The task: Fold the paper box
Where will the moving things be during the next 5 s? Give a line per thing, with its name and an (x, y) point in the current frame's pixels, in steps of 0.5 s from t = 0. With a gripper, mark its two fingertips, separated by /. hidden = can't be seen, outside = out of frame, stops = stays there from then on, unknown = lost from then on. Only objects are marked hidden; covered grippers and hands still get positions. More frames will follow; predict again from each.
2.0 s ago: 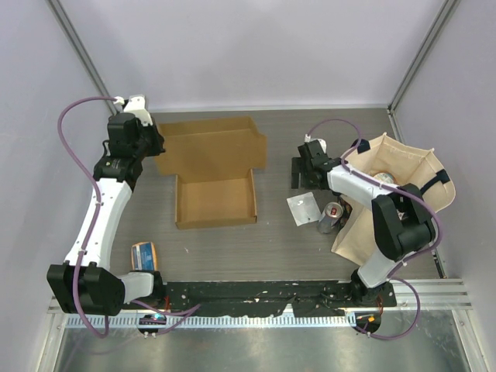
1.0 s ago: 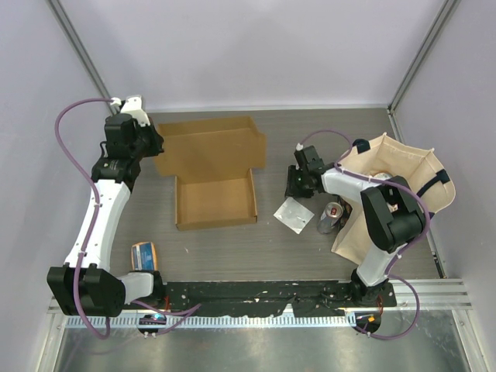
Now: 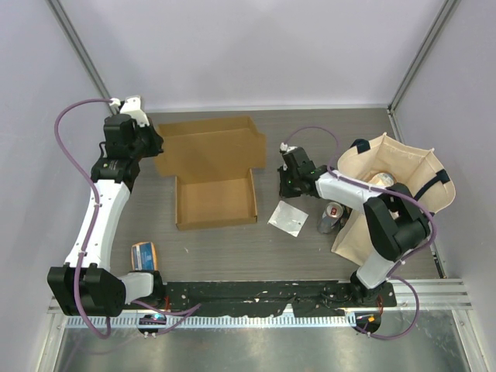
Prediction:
small white plastic packet: (288, 219) (288, 219) (288, 219) (286, 217) (285, 213) (274, 194) (226, 182) (212, 199) (203, 201) stops
robot's right gripper: (281, 194)/(281, 194) (281, 214)/(304, 212) (284, 226)/(305, 225) (286, 225)/(301, 224) (292, 219)/(295, 219) (288, 211)/(289, 211) (233, 188)/(233, 188) (218, 203)/(218, 203) (235, 199)/(249, 190) (264, 153)/(281, 146) (257, 146)/(265, 141)

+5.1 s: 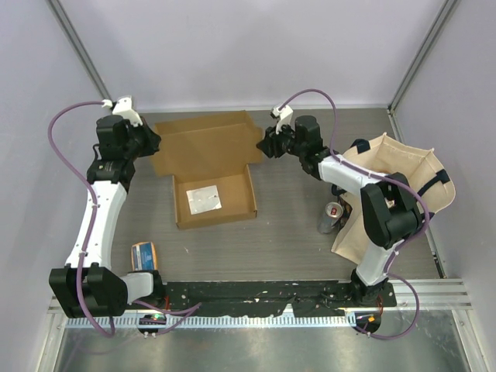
brown cardboard box: (210, 170) (214, 170) (222, 161) (225, 157) (225, 156) (223, 152) (225, 152) (227, 167) (228, 181) (227, 188) (225, 188)
small white plastic packet: (204, 200) (207, 201) (212, 192) (215, 189) (214, 188) (213, 183) (215, 181) (219, 193) (221, 200) stops
robot's left gripper: (159, 137)/(159, 137) (159, 137)/(165, 136) (147, 142)/(172, 139) (159, 130)/(180, 130) (174, 126)/(186, 128) (183, 130)/(184, 130) (184, 132)/(185, 132) (186, 149)/(186, 149) (187, 161)/(187, 161) (187, 169)/(188, 168) (184, 172)/(184, 172)
robot's right gripper: (256, 146)/(262, 142) (253, 145)/(254, 144) (265, 143)/(266, 143) (270, 141)/(270, 141) (269, 140)/(269, 140) (264, 135)/(265, 135) (265, 133)/(266, 133) (265, 146)/(266, 146) (269, 160)/(269, 160) (268, 169)/(271, 169) (270, 196)/(292, 190)

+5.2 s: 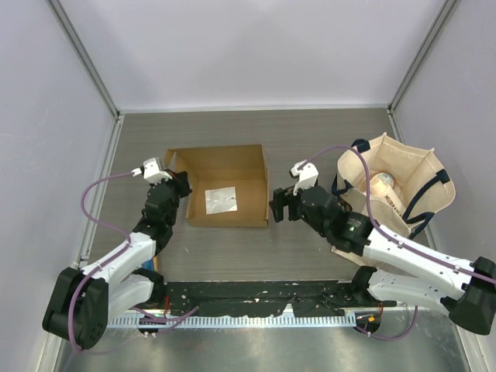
brown cardboard box: (225, 188) (224, 191) (224, 194) (225, 196) (228, 198) (233, 201) (236, 206) stops
robot's left gripper: (184, 172)/(184, 172) (184, 173)/(184, 172) (182, 174)/(183, 174) (177, 190)/(191, 184) (162, 180)/(182, 178) (210, 190)/(223, 185) (210, 204)/(222, 199) (209, 212)/(221, 207) (208, 190)/(220, 186) (206, 219)/(218, 213) (199, 201)/(215, 196)
robot's right gripper: (270, 202)/(294, 193) (238, 159)/(257, 135) (226, 163)/(233, 143) (231, 178)/(236, 163) (232, 205)/(241, 187) (232, 218)/(249, 205) (237, 206)/(252, 201) (259, 222)/(264, 222) (261, 206)/(265, 205) (266, 219)/(269, 219) (267, 207)/(273, 206)

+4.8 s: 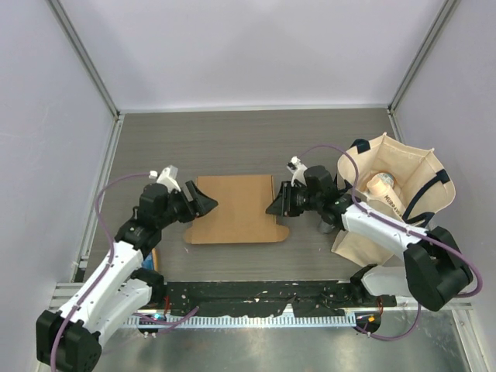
brown cardboard box: (235, 209) (235, 209) (235, 209) (235, 209) (235, 209) (234, 208) (233, 200) stops
robot's left gripper: (201, 208)/(216, 202) (185, 209)/(206, 198) (185, 207)/(205, 196) (185, 212)/(203, 200) (156, 207)/(176, 190) (155, 213)/(176, 196) (155, 213)/(176, 196) (146, 209)/(167, 192) (112, 201)/(134, 181) (125, 202)/(147, 186) (136, 201)/(156, 187)
robot's right gripper: (267, 211)/(271, 211) (271, 200)/(285, 200) (272, 196)/(279, 197) (265, 211)/(282, 203) (243, 253)/(248, 231) (242, 235)/(243, 229) (242, 227)/(242, 226) (236, 203)/(237, 203) (237, 195)/(237, 194) (244, 194)/(244, 194) (243, 188)/(244, 188)

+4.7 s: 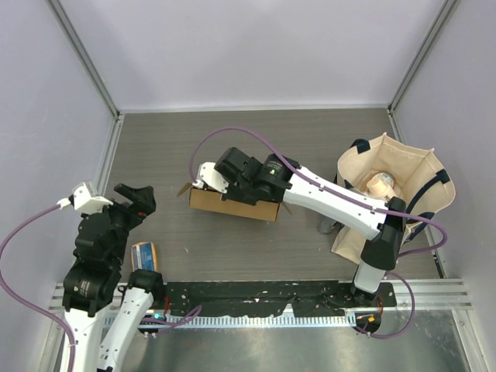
brown cardboard box: (235, 200) (233, 195) (227, 201) (225, 207) (225, 204) (226, 203) (226, 203) (226, 203) (226, 204) (229, 205) (234, 202)
robot's left gripper: (128, 201)/(150, 186) (153, 206)/(171, 194) (138, 207)/(155, 193) (136, 206)/(155, 193) (136, 206)/(155, 193) (141, 204)/(164, 192) (163, 180)/(188, 176) (171, 181)/(193, 177) (176, 182)/(197, 177) (177, 174)/(197, 172) (172, 177)/(188, 178)
robot's right gripper: (245, 193)/(245, 192) (242, 188)/(243, 187) (236, 194)/(236, 193) (239, 198)/(239, 198) (234, 187)/(234, 186) (232, 194)/(240, 180) (254, 198)/(272, 183) (271, 207)/(278, 203) (273, 199)/(275, 198) (276, 185)/(277, 184) (282, 182)/(283, 181)

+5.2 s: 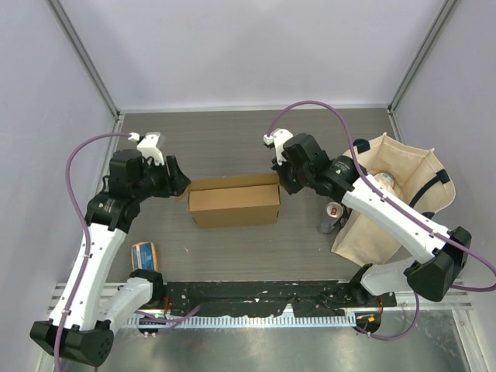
robot's left gripper: (175, 180)/(189, 180) (181, 187)/(185, 187) (189, 186)/(189, 186) (187, 186)/(187, 186) (183, 192)/(185, 191) (181, 190)/(181, 190) (181, 190)/(181, 190) (182, 188)/(182, 188) (183, 186)/(184, 186) stops
robot's right gripper: (282, 182)/(283, 181) (281, 183)/(282, 182) (281, 184)/(281, 183) (279, 185)/(280, 185) (275, 186)/(276, 186) (273, 187)/(273, 186) (270, 185)/(271, 185) (270, 180)/(271, 180) stops

